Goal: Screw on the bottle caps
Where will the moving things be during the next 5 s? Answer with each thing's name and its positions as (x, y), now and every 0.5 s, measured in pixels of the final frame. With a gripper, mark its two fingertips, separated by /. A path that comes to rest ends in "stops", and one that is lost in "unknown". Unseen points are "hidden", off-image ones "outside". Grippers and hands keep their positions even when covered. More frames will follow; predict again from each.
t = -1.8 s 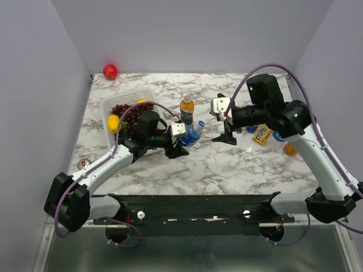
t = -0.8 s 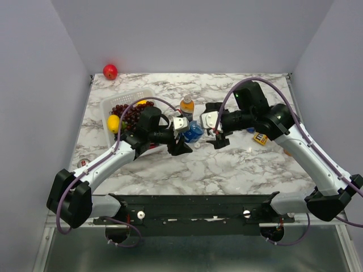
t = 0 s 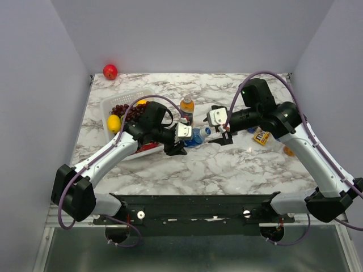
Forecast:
clear water bottle with blue label: (191, 140) (191, 140) (190, 133) (191, 133) (193, 137) (193, 136) (190, 129) (189, 125) (191, 127) (202, 125) (224, 122)
robot's left gripper: (188, 143)/(188, 153) (188, 144)/(187, 155) (179, 129)/(183, 139) (185, 137)/(187, 148) (190, 138)/(190, 149) (190, 137)/(190, 148) (181, 123)/(185, 134) (180, 127)/(185, 137) (190, 130)/(193, 141) (185, 125)/(192, 143) (179, 128)/(188, 145)
robot's right gripper: (208, 141)/(204, 121) (206, 137)/(204, 129) (198, 117)/(203, 114) (217, 130)/(216, 110) (212, 134)/(209, 119) (209, 132)/(208, 124) (204, 117)/(207, 113) (204, 125)/(208, 112) (198, 118)/(200, 108) (205, 112)/(207, 106) (228, 109)/(231, 105)

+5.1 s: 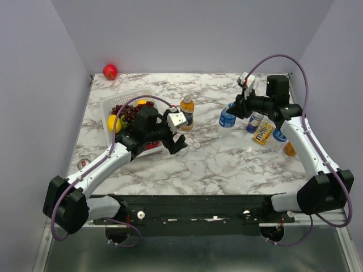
clear water bottle with blue label: (226, 122) (230, 123) (231, 124) stops
orange juice bottle with dark label: (187, 114) (187, 114) (187, 114) (187, 114) (187, 114) (187, 114) (187, 114) (184, 108) (179, 112) (178, 116) (171, 120)
robot's left gripper: (179, 128)/(188, 145) (179, 128)/(187, 145) (179, 129)/(187, 146) (179, 129)/(187, 146) (177, 129)/(186, 145) (157, 120)/(170, 134) (154, 122)/(167, 137) (165, 118)/(176, 132) (172, 114)/(184, 127) (177, 118)/(185, 128) (173, 124)/(178, 133)
robot's right gripper: (228, 110)/(231, 105) (233, 115)/(236, 110) (233, 117)/(238, 111) (231, 119)/(240, 109) (229, 101)/(240, 88) (186, 107)/(193, 92) (181, 101)/(184, 95) (182, 93)/(184, 88) (178, 95)/(179, 91) (177, 98)/(178, 93) (198, 92)/(202, 80)

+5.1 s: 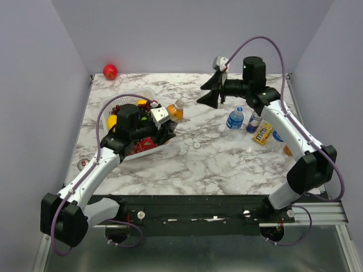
orange juice bottle with dark label: (170, 121) (157, 121) (155, 121) (153, 120) (153, 120) (156, 122) (172, 137) (180, 142) stops
small white bottle cap: (197, 145) (197, 145) hidden hidden hidden hidden (204, 122) (199, 133) (197, 135) (195, 137) (193, 135)
robot's left gripper: (171, 125)/(176, 134) (158, 125)/(164, 132) (156, 125)/(163, 132) (155, 124)/(161, 131) (155, 125)/(161, 131) (156, 126)/(162, 133) (176, 141)/(177, 151) (183, 143)/(184, 153) (183, 144)/(184, 154) (182, 145)/(182, 155) (181, 141)/(182, 151)
robot's right gripper: (197, 101)/(200, 89) (199, 136)/(198, 125) (199, 146)/(194, 134) (198, 150)/(194, 141) (197, 150)/(195, 144) (201, 144)/(199, 139) (203, 122)/(201, 114) (203, 137)/(200, 129) (200, 139)/(197, 132) (198, 140)/(195, 132) (196, 138)/(193, 131)

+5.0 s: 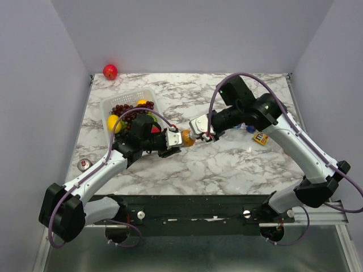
orange juice bottle with dark label: (179, 142) (172, 130) (170, 130) (172, 130) (176, 133) (180, 136) (182, 136) (181, 132) (179, 129) (179, 127) (182, 128)
small white bottle cap: (193, 135) (183, 117) hidden hidden hidden hidden (187, 116) (185, 112) (181, 107) (181, 106) (187, 107)
robot's left gripper: (181, 141)/(182, 151) (173, 129)/(179, 137) (168, 127)/(174, 135) (173, 129)/(179, 137) (181, 135)/(186, 142) (186, 140)/(189, 148) (187, 139)/(190, 147) (187, 136)/(191, 143) (184, 132)/(188, 139) (183, 133)/(187, 141) (188, 132)/(191, 140)
robot's right gripper: (196, 138)/(193, 130) (184, 120)/(184, 113) (181, 118)/(183, 112) (181, 123)/(186, 109) (194, 128)/(197, 106) (188, 127)/(185, 104) (185, 129)/(180, 107) (185, 129)/(180, 108) (186, 127)/(184, 105) (196, 114)/(197, 93) (186, 124)/(181, 105)

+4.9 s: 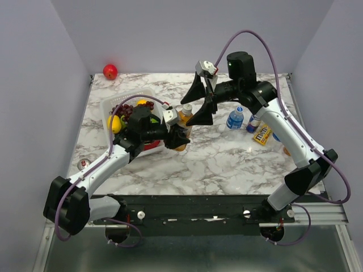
orange juice bottle with dark label: (183, 129) (181, 127) (181, 126) (183, 129) (184, 128) (183, 127) (181, 132) (182, 138) (182, 140) (179, 134) (180, 137)
small white bottle cap: (187, 108) (185, 105) (185, 105) (188, 107) (191, 107) (192, 106) (195, 117) (199, 129) (199, 133) (196, 125) (196, 128)
robot's left gripper: (188, 132)/(191, 140) (187, 130)/(191, 138) (186, 132)/(189, 139) (189, 135)/(191, 143) (190, 134)/(193, 141) (186, 128)/(188, 135) (182, 137)/(183, 146) (181, 140)/(181, 150) (182, 141)/(182, 150) (174, 131)/(177, 140) (175, 135)/(178, 144)
robot's right gripper: (186, 123)/(181, 103) (187, 124)/(183, 104) (195, 123)/(196, 102) (186, 124)/(183, 104) (187, 125)/(184, 104) (194, 129)/(196, 107) (208, 118)/(207, 98) (205, 141)/(198, 125) (201, 138)/(197, 130) (192, 123)/(193, 118) (202, 112)/(203, 98)

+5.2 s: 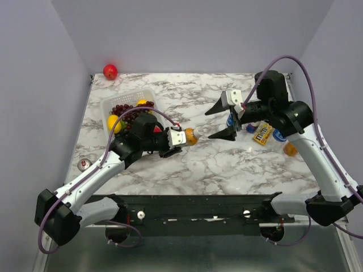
orange juice bottle with dark label: (181, 141) (183, 140) (184, 139) (184, 136) (187, 130) (197, 122) (199, 124) (200, 126) stops
small white bottle cap: (198, 133) (199, 130) (200, 129) (197, 122) (197, 116) (202, 108) hidden hidden hidden hidden hidden
robot's left gripper: (181, 141)/(183, 150) (184, 141)/(185, 150) (185, 140)/(186, 150) (186, 138)/(188, 147) (178, 126)/(187, 144) (168, 128)/(178, 145) stops
robot's right gripper: (208, 135)/(205, 114) (201, 133)/(199, 120) (200, 133)/(197, 122) (196, 125)/(195, 118) (196, 117)/(197, 110) (199, 111)/(200, 105) (198, 113)/(199, 107) (199, 115)/(200, 110) (199, 116)/(201, 110) (199, 118)/(202, 109) (196, 122)/(203, 106)

